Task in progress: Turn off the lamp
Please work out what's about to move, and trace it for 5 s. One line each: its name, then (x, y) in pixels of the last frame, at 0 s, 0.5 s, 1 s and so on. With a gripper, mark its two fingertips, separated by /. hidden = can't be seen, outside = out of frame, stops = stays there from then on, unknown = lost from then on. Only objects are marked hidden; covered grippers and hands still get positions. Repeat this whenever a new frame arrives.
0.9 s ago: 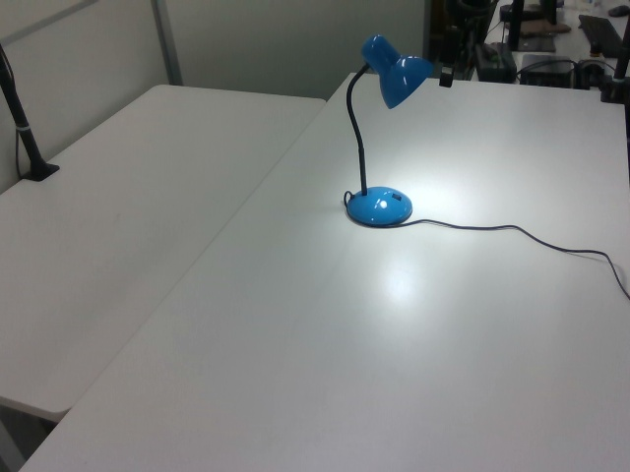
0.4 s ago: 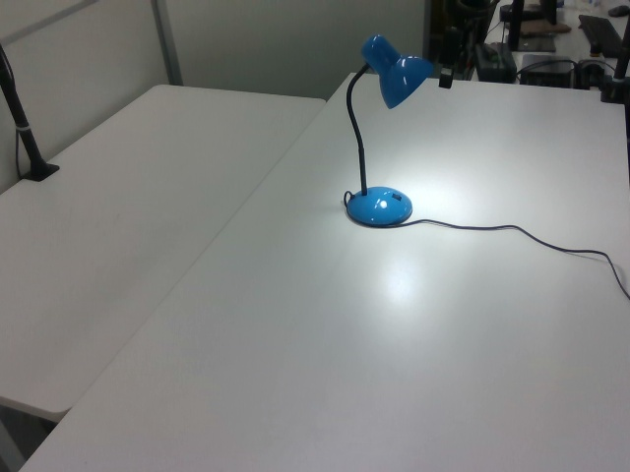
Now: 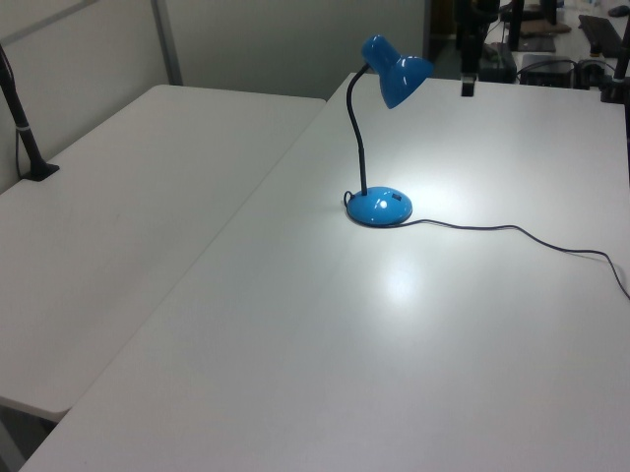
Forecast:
gripper: (469, 80)/(464, 96) (494, 115)/(502, 125) (499, 157)/(499, 158) (466, 182)/(466, 182) (430, 197)/(430, 197) (415, 201)/(415, 201) (402, 189)/(401, 189) (399, 195)/(399, 195) (399, 197)/(399, 197) (399, 199)/(399, 199) (416, 215)/(416, 215)

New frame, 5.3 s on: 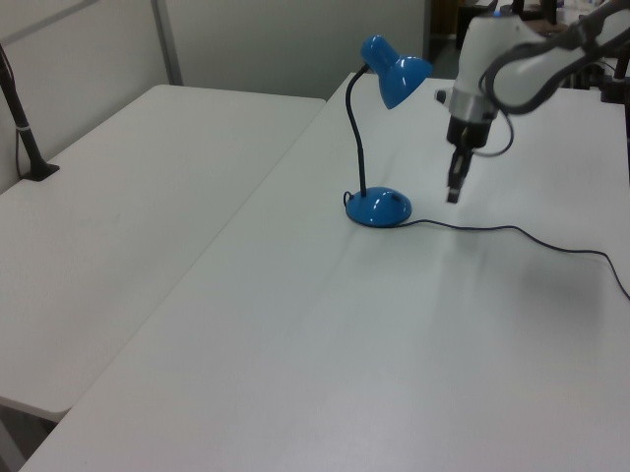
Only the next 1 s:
gripper: (450, 203)/(449, 204) (498, 128)/(497, 142) (479, 64)/(470, 82)

